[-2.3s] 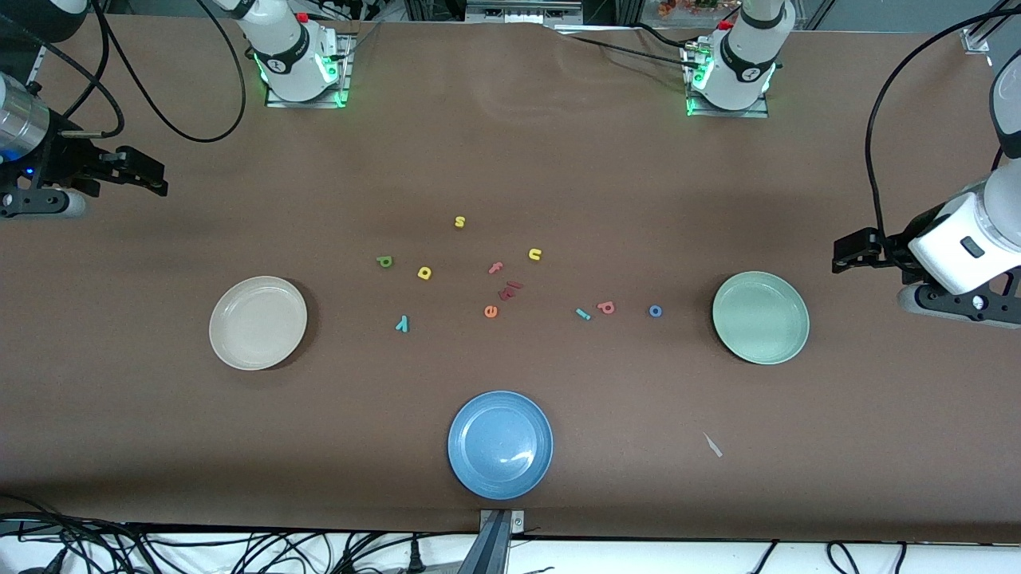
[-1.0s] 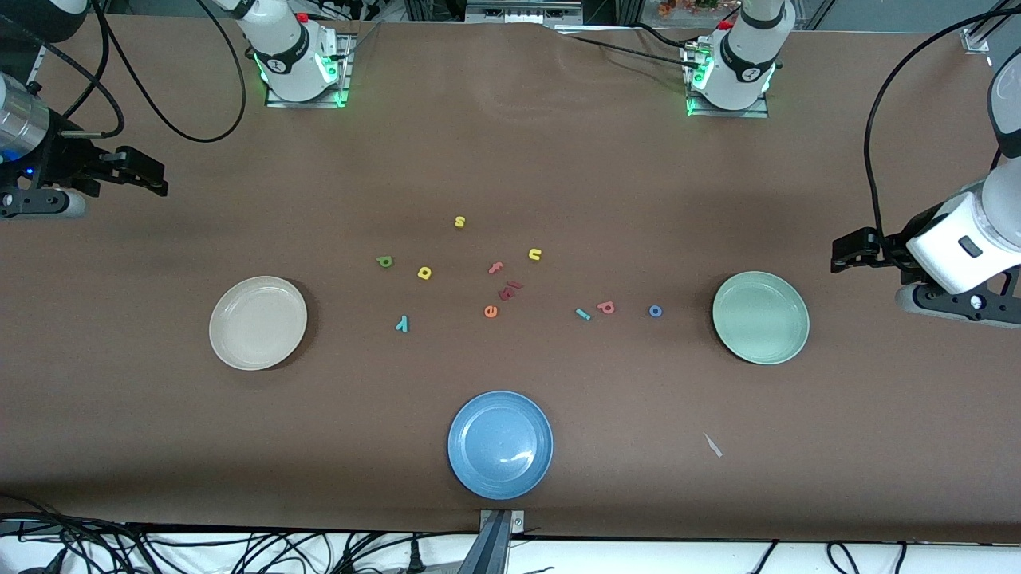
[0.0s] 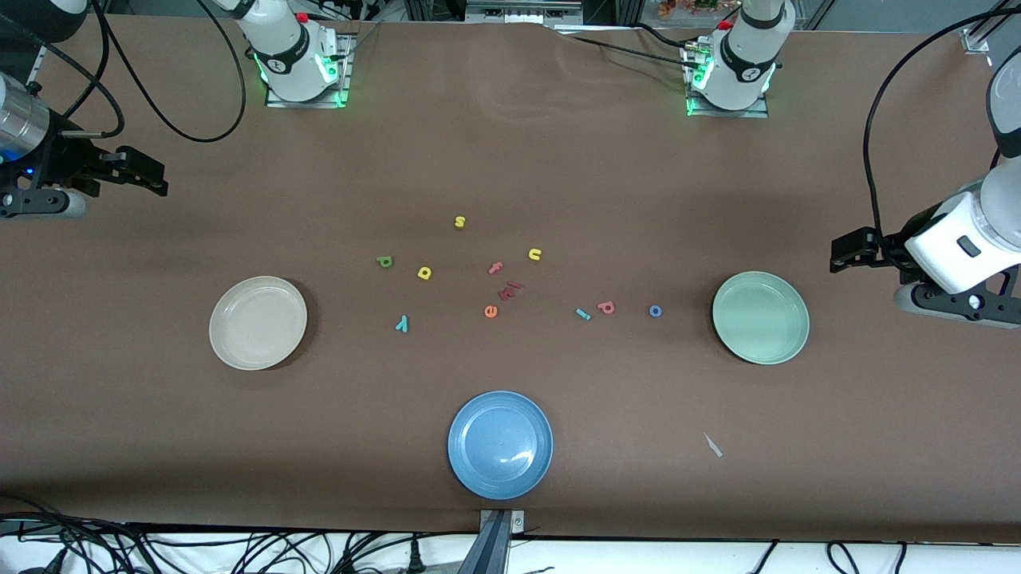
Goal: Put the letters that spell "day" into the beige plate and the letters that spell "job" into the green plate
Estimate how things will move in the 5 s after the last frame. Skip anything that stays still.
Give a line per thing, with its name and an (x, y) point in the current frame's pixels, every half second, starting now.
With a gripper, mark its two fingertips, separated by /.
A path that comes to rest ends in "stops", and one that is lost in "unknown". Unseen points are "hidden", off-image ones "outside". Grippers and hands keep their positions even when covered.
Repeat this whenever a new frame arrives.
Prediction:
robot's right gripper: (101, 191)/(163, 191) (102, 191)/(163, 191) (102, 192)/(164, 190) (105, 195)/(166, 193) (105, 195)/(167, 193) (109, 196)/(171, 194) (113, 197)/(174, 194) (127, 198)/(188, 194) (166, 200)/(225, 190) (264, 231)/(317, 224) (358, 253)/(404, 255)

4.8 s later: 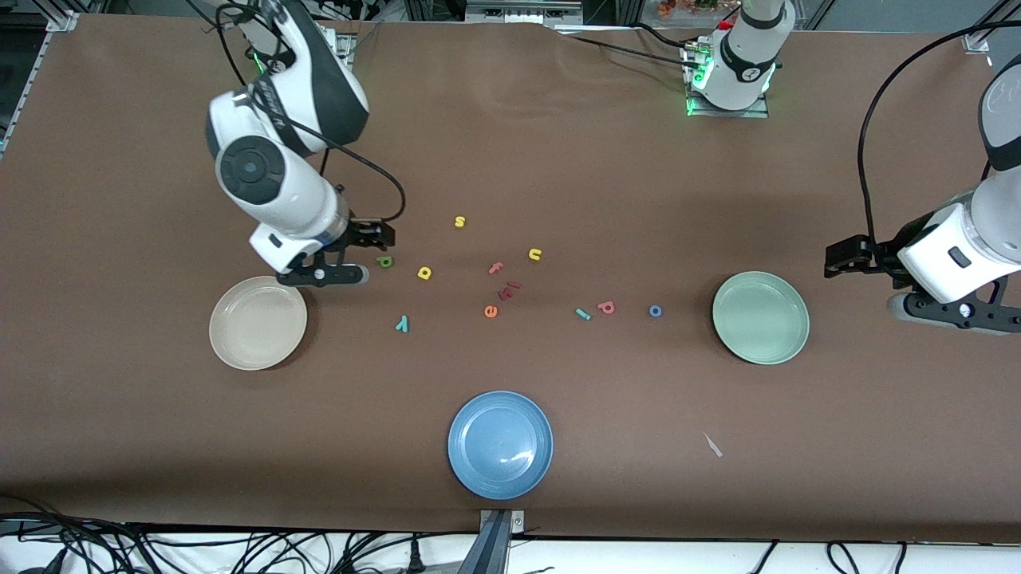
robot's left gripper: (828, 271)/(891, 281) (824, 272)/(887, 279) (791, 277)/(848, 282) (691, 304)/(741, 299) (644, 312)/(682, 300) (636, 312)/(667, 301) (641, 316)/(666, 307) (643, 314)/(666, 306) (643, 317)/(663, 309) stops
robot's right gripper: (333, 248)/(383, 247) (389, 255)/(433, 260) (393, 260)/(433, 266) (398, 267)/(437, 273) (409, 269)/(439, 273) (416, 273)/(434, 276) (417, 277)/(433, 279) (419, 277)/(430, 279) (415, 279)/(427, 281) (359, 294)/(372, 294) (302, 304)/(315, 302)

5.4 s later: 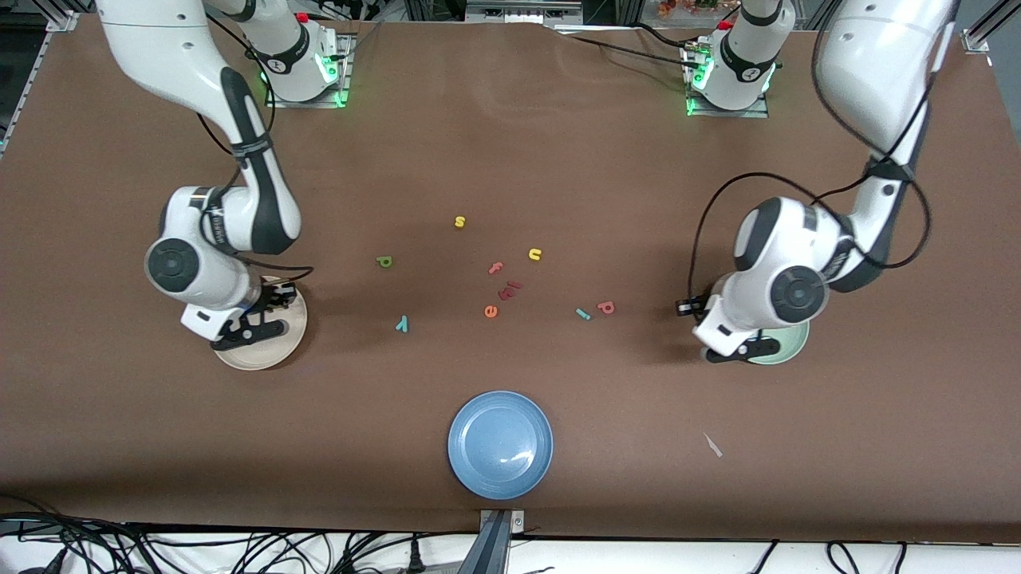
robot's left gripper: (692, 305)/(704, 303) (766, 304)/(778, 304) (776, 315)/(791, 315) (743, 325)/(786, 326) (666, 315)/(710, 316) (596, 300)/(638, 300) (602, 300)/(629, 303) (586, 304)/(615, 306) stops
robot's right gripper: (270, 308)/(282, 305) (255, 312)/(287, 303) (295, 307)/(336, 301) (348, 308)/(390, 309) (366, 319)/(407, 325) (376, 321)/(414, 328) (385, 322)/(412, 328) (394, 326)/(405, 328) (395, 328)/(405, 330) (368, 326)/(379, 327) (307, 308)/(318, 307)

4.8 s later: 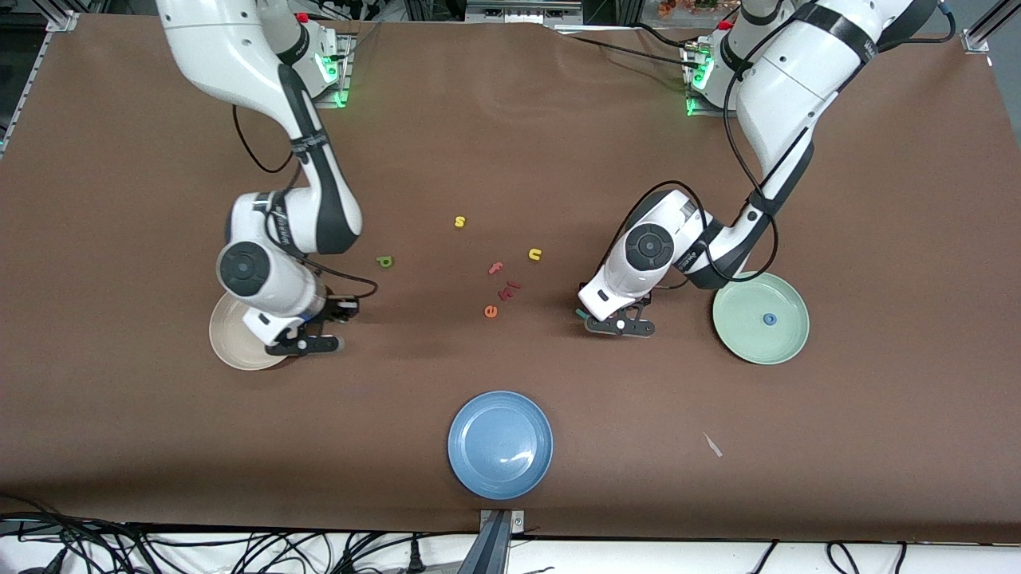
robot's left gripper: (593, 302)/(618, 305) (594, 303)/(618, 306) (593, 307)/(617, 310) (592, 306)/(616, 309) (595, 307)/(614, 309) (597, 308)/(613, 309) (598, 313)/(614, 314) (656, 339)/(673, 339) (754, 322)/(773, 324) (750, 308)/(766, 310) (734, 313)/(770, 317)
robot's right gripper: (331, 317)/(342, 316) (267, 299)/(278, 296) (245, 305)/(272, 299) (277, 299)/(320, 294) (317, 285)/(358, 288) (345, 264)/(384, 272) (357, 255)/(396, 263) (359, 254)/(396, 259) (364, 255)/(395, 259) stops

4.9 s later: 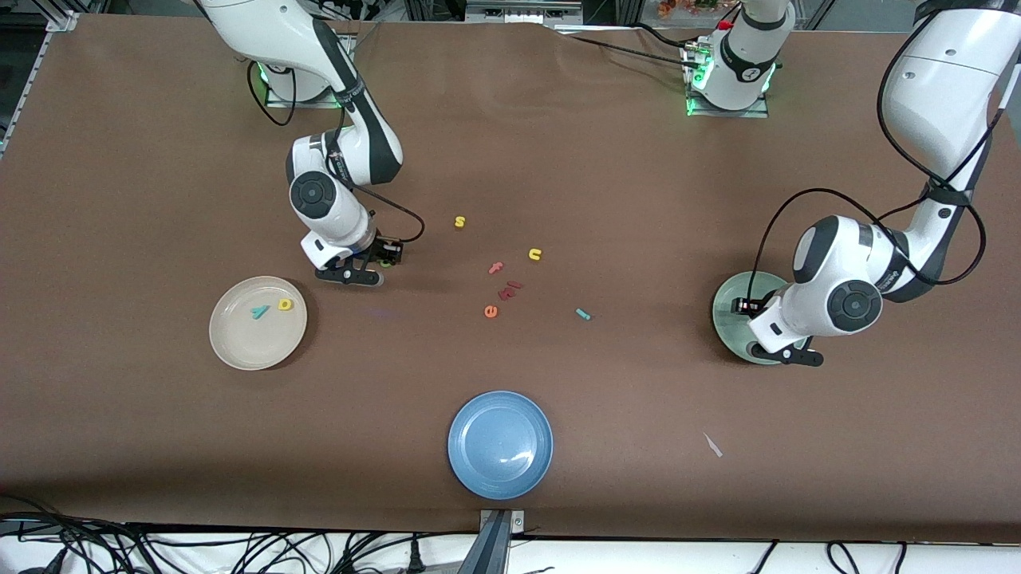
green letter: (385, 262) hidden hidden hidden hidden hidden hidden (268, 317) (268, 317) hidden hidden
robot's left gripper: (739, 309)/(770, 313) (673, 318)/(717, 319) (604, 311)/(647, 302) (591, 320)/(628, 301) (571, 315)/(606, 293) (576, 315)/(600, 301) (575, 326)/(598, 312) (576, 326)/(594, 315) (580, 321)/(583, 318) (584, 329)/(587, 327) (657, 324)/(661, 323)
robot's right gripper: (369, 259)/(392, 262) (371, 260)/(390, 262) (373, 261)/(388, 263) (374, 262)/(389, 263) (367, 268)/(383, 270) (305, 288)/(322, 286) (250, 305)/(269, 300) (236, 313)/(281, 302) (265, 299)/(310, 292) (293, 281)/(340, 279) (302, 262)/(351, 259)

